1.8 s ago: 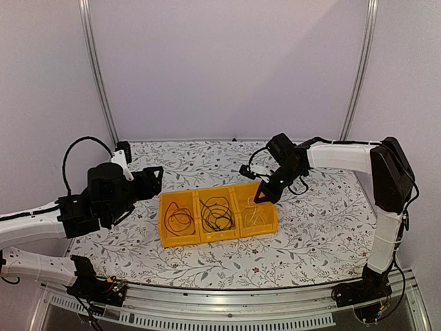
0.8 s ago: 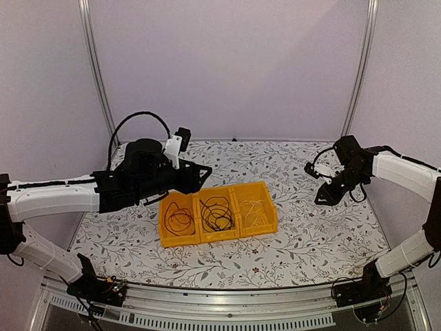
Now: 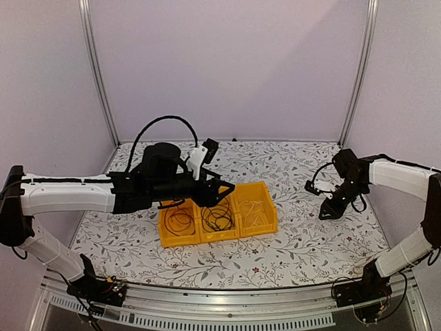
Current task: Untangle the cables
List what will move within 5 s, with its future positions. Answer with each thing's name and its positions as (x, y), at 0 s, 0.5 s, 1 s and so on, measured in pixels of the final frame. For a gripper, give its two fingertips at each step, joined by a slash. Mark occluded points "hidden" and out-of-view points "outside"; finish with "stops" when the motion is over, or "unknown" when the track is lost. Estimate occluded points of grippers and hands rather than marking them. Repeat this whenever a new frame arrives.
white cable: (315, 227) (315, 227) (308, 211) (308, 198) (313, 194) (317, 192) (337, 135) (339, 123) (332, 144) (320, 169) (313, 185)
white cable: (317, 226) (317, 226) (310, 212) (310, 200) (315, 196) (318, 194) (336, 139) (341, 128) (334, 149) (323, 173) (316, 189)
robot's left gripper: (220, 179)/(234, 189) (220, 181)/(235, 190) (220, 181)/(235, 190) (251, 175)/(268, 186) (293, 177)/(312, 187) (310, 173)/(326, 181) (319, 178)/(322, 179) (318, 194)/(323, 196) (302, 194)/(313, 199) (284, 176)/(298, 186) (295, 157)/(310, 167)
robot's right gripper: (321, 218)/(324, 213) (319, 225)/(322, 221) (313, 219)/(314, 219) (315, 178)/(315, 178) (321, 188)/(321, 187) (321, 190)/(321, 189) (341, 130)/(341, 130) (355, 101)/(355, 100) (337, 131)/(337, 131) (327, 164)/(327, 164) (318, 181)/(318, 181)

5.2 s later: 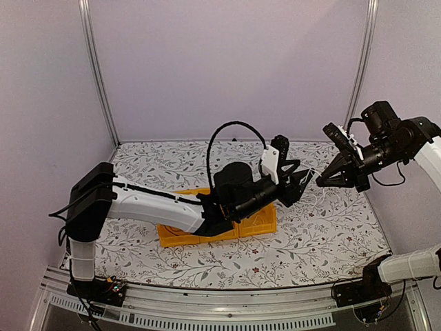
white cable: (312, 190) (305, 208) (299, 215) (296, 199) (293, 181) (300, 175) (302, 173) (305, 178) (308, 177) (304, 182) (298, 212)
white cable: (314, 194) (310, 211) (307, 221) (308, 221) stops
robot's left gripper: (300, 163)/(313, 172) (309, 191)/(317, 196) (303, 204)/(306, 207) (309, 183)/(309, 183) (309, 154)/(309, 154) (317, 140)/(317, 140) (319, 142)/(319, 142) (327, 146)/(327, 146) (324, 147)/(324, 148) (316, 149)/(317, 149) (310, 154)/(310, 155)
robot's right gripper: (318, 183)/(318, 183) (325, 165)/(325, 164) (324, 184)/(324, 184) (324, 196)/(329, 182) (319, 207)/(317, 190) (309, 192)/(306, 183) (307, 191)/(302, 186) (307, 188)/(301, 186) (309, 192)/(301, 190) stops

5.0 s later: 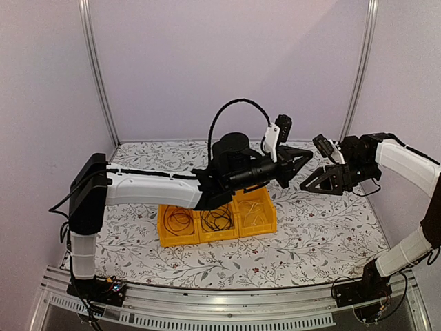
white cable: (298, 215) (298, 233) (298, 233) (294, 228) (289, 220) (285, 212) (281, 204) (279, 190) (279, 161) (267, 169) (263, 193)
robot's left gripper: (310, 153)/(310, 154) (285, 179)/(292, 184) (265, 214)/(275, 221) (266, 224)/(276, 231) (263, 226)/(274, 233) (266, 217)/(279, 224) (263, 210)/(274, 214) (267, 200)/(267, 200) (241, 187)/(241, 187) (250, 179)/(250, 179) (242, 188)/(256, 189)
robot's right gripper: (310, 189)/(302, 188) (307, 206)/(306, 200) (305, 245)/(303, 234) (300, 245)/(300, 235) (296, 233)/(296, 233) (297, 203)/(297, 203) (296, 199)/(296, 199) (295, 194)/(295, 194) (318, 139)/(318, 139) (296, 163)/(296, 163) (288, 173)/(288, 173)

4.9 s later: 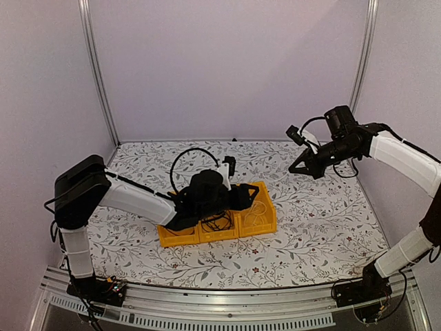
white cable: (265, 192) (255, 195) (251, 204) (252, 210) stops
white cable: (311, 221) (311, 221) (311, 221) (311, 221) (311, 221) (311, 221) (310, 212) (306, 192) (300, 188) (295, 184) (294, 183)
robot's left gripper: (243, 189)/(257, 189) (227, 188)/(241, 189) (196, 178)/(211, 177) (200, 179)/(216, 180) (221, 192)/(234, 197) (226, 200)/(239, 206) (230, 195)/(243, 201) (245, 183)/(261, 189) (279, 169)/(294, 176) (283, 174)/(288, 176) (277, 159)/(285, 161)
robot's right gripper: (291, 170)/(291, 170) (271, 189)/(271, 188) (260, 203)/(262, 197) (292, 189)/(296, 180) (321, 211)/(326, 206) (317, 216)/(322, 210) (317, 219)/(317, 219) (312, 175)/(312, 175) (302, 180)/(302, 180) (299, 177)/(299, 176) (299, 176)/(299, 176)

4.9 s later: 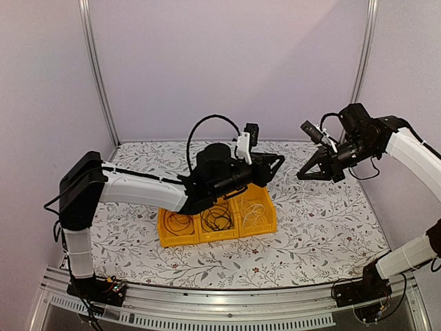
white cable: (294, 183) (295, 182) (294, 182) (284, 158) (288, 165) (289, 171) (271, 183) (254, 197) (250, 201) (250, 208) (251, 215)
robot's left gripper: (277, 157)/(283, 159) (275, 182)/(293, 194) (274, 161)/(291, 166) (264, 163)/(276, 164) (220, 158)/(230, 157) (202, 157)/(215, 158) (174, 158)/(188, 158) (156, 162)/(171, 163) (155, 165)/(171, 165) (157, 168)/(173, 168) (141, 170)/(168, 169)
robot's right gripper: (299, 177)/(299, 177) (298, 173)/(298, 173) (298, 174)/(298, 174) (305, 162)/(305, 162) (308, 156)/(308, 156) (300, 163)/(299, 163) (276, 177)/(276, 177) (256, 192)/(256, 192) (251, 193)/(251, 192) (254, 200)/(254, 200) (264, 193)/(268, 185)

